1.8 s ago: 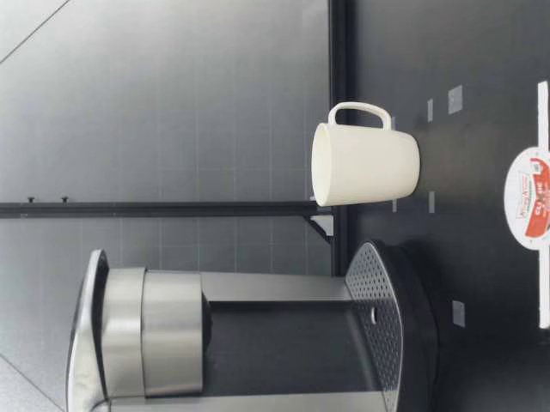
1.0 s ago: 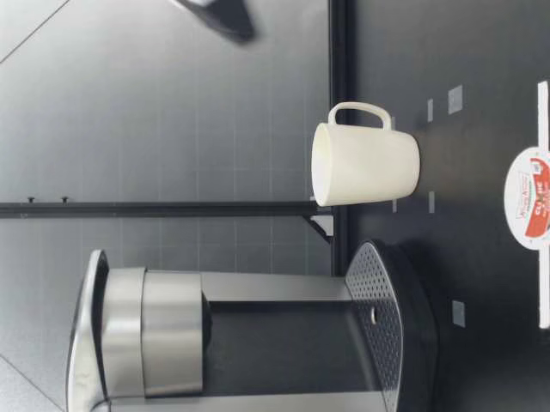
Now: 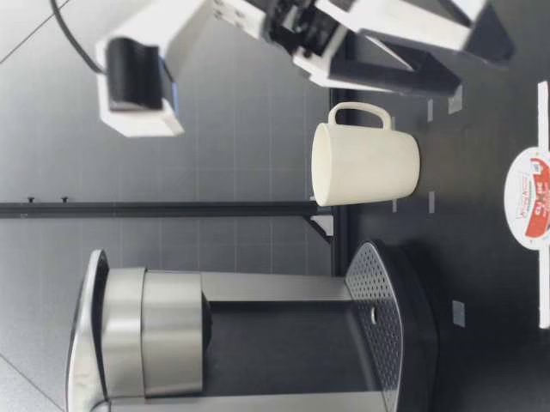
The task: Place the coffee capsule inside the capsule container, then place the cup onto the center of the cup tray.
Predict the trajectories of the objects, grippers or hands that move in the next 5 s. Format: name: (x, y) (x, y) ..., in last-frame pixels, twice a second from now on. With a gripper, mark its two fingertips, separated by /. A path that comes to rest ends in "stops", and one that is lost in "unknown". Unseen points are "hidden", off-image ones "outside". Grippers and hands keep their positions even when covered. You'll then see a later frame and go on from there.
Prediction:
white coffee capsule: (540, 198) (540, 198) (539, 200) (536, 203) (534, 206) (515, 186) (485, 152) (455, 118) (445, 109) (440, 108) (435, 115)
silver coffee machine lid with handle: (107, 335) (107, 335) (107, 335) (107, 335) (107, 335) (107, 335) (107, 335) (107, 335) (107, 335) (104, 335) (92, 336)
right gripper: (510, 58)/(457, 89) (535, 118)/(495, 143) (548, 163)/(520, 181) (548, 183)/(527, 196) (548, 203)/(534, 210) (528, 189)/(512, 195) (493, 151)/(469, 160) (457, 113)/(426, 125) (444, 103)/(414, 116) (437, 103)/(410, 115) (432, 110)/(404, 122)
left gripper: outside outside outside outside outside outside outside (116, 296)/(110, 305) (110, 303)/(105, 309) (98, 311)/(93, 315) (63, 322)/(58, 326)

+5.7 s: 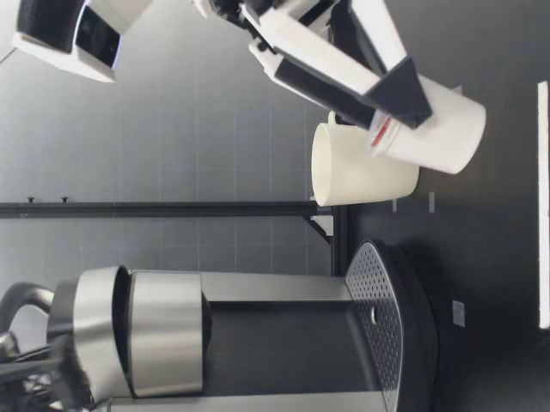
white coffee capsule: (429, 124) (419, 133) (401, 145) (349, 158) (159, 197) (51, 230) (67, 255) (83, 281) (95, 289) (111, 294) (117, 298)
silver coffee machine lid with handle: (76, 337) (63, 341) (48, 346) (44, 348) stops
right gripper: (424, 120)/(396, 130) (413, 130)/(386, 139) (392, 145)/(369, 152) (338, 158)/(319, 164) (142, 199)/(141, 198) (32, 235)/(42, 229) (53, 263)/(59, 256) (74, 291)/(77, 282) (88, 301)/(91, 293) (103, 315)/(105, 305) (86, 296)/(93, 297)
left gripper: (14, 337)/(10, 342) (0, 353)/(0, 357) (0, 376)/(0, 380) (0, 388)/(0, 391) outside outside outside outside outside outside outside

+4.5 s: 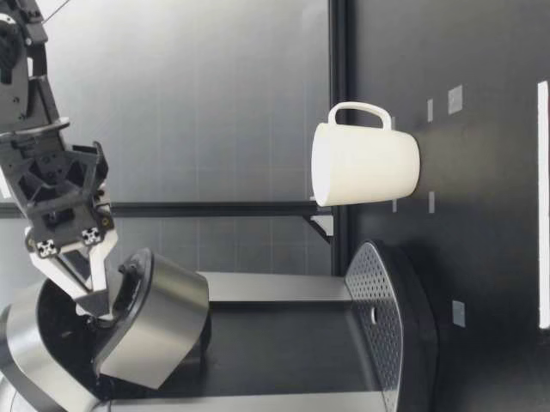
white coffee capsule: (111, 294) (117, 298) (119, 300) (119, 300) (131, 317) hidden hidden hidden hidden hidden hidden
silver coffee machine lid with handle: (44, 348) (44, 348) (44, 348) (44, 348) (60, 342) (82, 337) (98, 335) (107, 335) stops
right gripper: (103, 315)/(105, 305) (86, 296)/(93, 297) (32, 218)/(35, 219) (0, 127)/(0, 128) (0, 99)/(0, 103) (0, 94)/(0, 98) (2, 94)/(4, 96) (37, 95)/(47, 89) (175, 87)/(174, 88) (277, 95)/(266, 103) (327, 110)/(315, 118)
left gripper: outside outside outside outside outside (11, 366)/(9, 368) (32, 332)/(37, 335) (13, 322)/(19, 324) outside outside outside

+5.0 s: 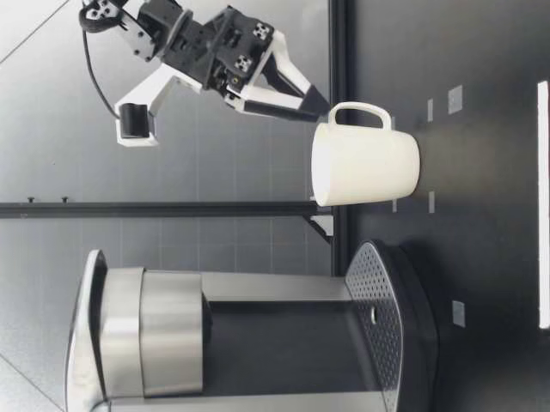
cream mug: (364, 161) (364, 161) (364, 161) (341, 178) (308, 243) (314, 272) (325, 282) (322, 299) (325, 302) (331, 300) (331, 300)
right gripper: (327, 110)/(315, 118) (349, 111)/(335, 119) (355, 118)/(350, 120) (331, 137)/(328, 138) (301, 200)/(299, 201) (309, 231)/(306, 232) (320, 241)/(317, 242) (314, 257)/(311, 257) (315, 260)/(311, 259) (302, 248)/(297, 247) (256, 198)/(255, 196)

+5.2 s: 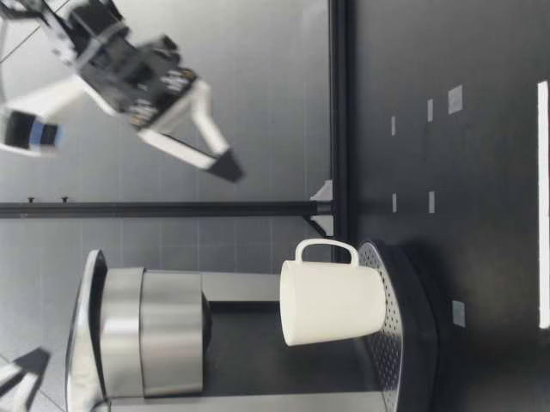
right gripper: (238, 179)/(239, 176) (197, 158)/(201, 155) (194, 157)/(199, 154) (203, 160)/(207, 157) (215, 162)/(217, 160) (209, 166)/(211, 162) (207, 167)/(210, 163) (214, 163)/(216, 160) (216, 162)/(218, 159) (216, 162)/(218, 159) (197, 162)/(202, 158)
left gripper: (44, 349)/(47, 352) (58, 323)/(61, 325) (65, 329)/(68, 331) (67, 328)/(70, 330) (69, 324)/(71, 326) (19, 328)/(23, 331) (64, 305)/(67, 308) (70, 300)/(73, 303) (70, 300)/(74, 304) (57, 301)/(60, 305) (36, 300)/(40, 304)

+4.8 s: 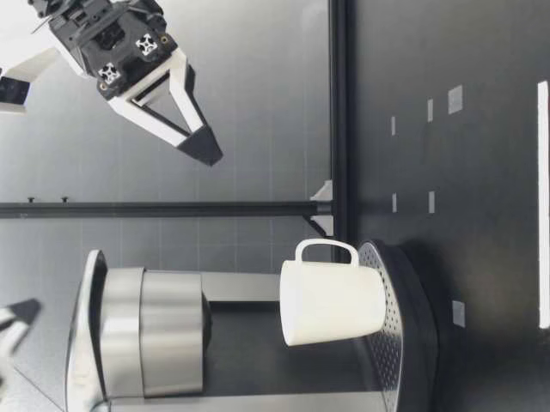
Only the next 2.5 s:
right gripper: (216, 162)/(218, 159) (170, 161)/(179, 156) (63, 155)/(77, 143) (12, 120)/(33, 108) (6, 122)/(27, 109) (3, 123)/(24, 109)

